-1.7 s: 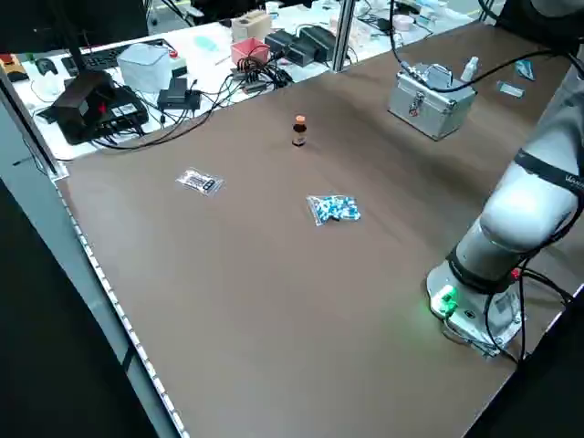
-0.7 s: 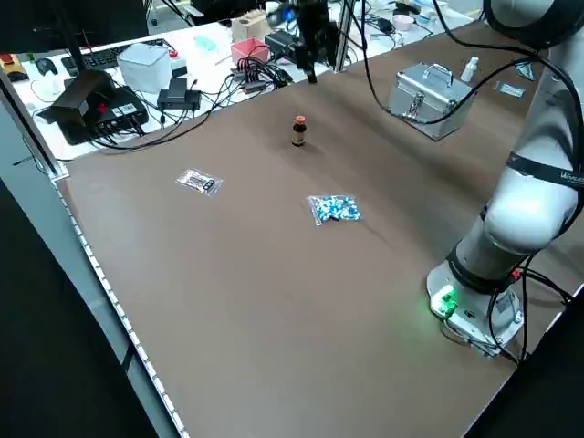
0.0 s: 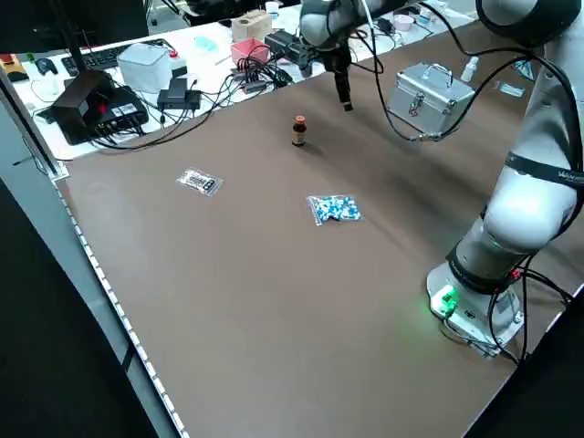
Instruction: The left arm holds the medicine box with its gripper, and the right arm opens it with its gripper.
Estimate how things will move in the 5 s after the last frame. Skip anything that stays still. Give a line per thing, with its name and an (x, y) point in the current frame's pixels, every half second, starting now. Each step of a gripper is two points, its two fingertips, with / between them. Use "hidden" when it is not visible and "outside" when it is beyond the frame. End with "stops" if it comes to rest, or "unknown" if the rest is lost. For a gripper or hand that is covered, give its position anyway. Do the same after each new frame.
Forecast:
black robot gripper: (349, 109)/(347, 89) (368, 110)/(372, 92) (388, 111)/(398, 95) (398, 110)/(413, 91) (409, 108)/(427, 86) (418, 107)/(440, 83) (421, 109)/(442, 84) stops

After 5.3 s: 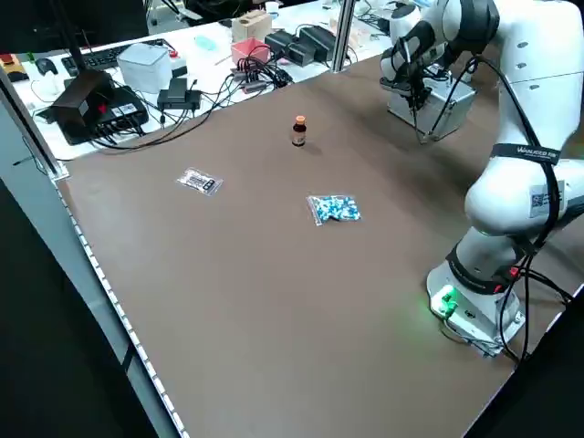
silver metal medicine box: (432, 100) (432, 100) (432, 99) (434, 97) (436, 94) (438, 90) (441, 87) stops
black robot gripper: (421, 107)/(444, 81) (421, 107)/(444, 81) (421, 107)/(444, 81) (421, 107)/(444, 81) (421, 107)/(444, 81) (421, 107)/(444, 81) (421, 107)/(444, 81) (421, 107)/(444, 81) (420, 106)/(444, 81) (418, 103)/(441, 78) (402, 95)/(420, 74)

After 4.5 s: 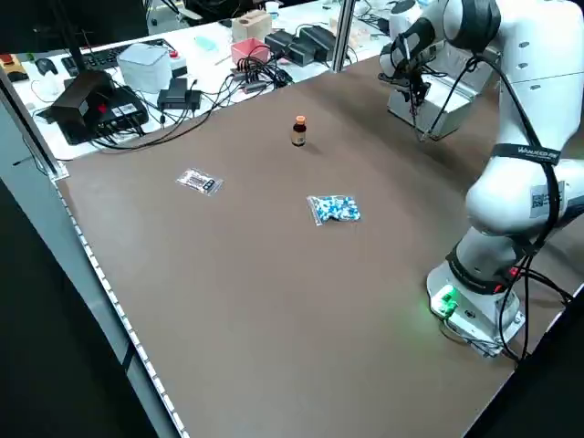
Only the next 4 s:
black robot gripper: (419, 104)/(443, 78) (403, 96)/(421, 74) (387, 87)/(400, 70) (368, 76)/(378, 62) (340, 53)/(355, 41) (312, 30)/(333, 19) (301, 17)/(325, 7) (306, 13)/(330, 4) (312, 9)/(334, 1)

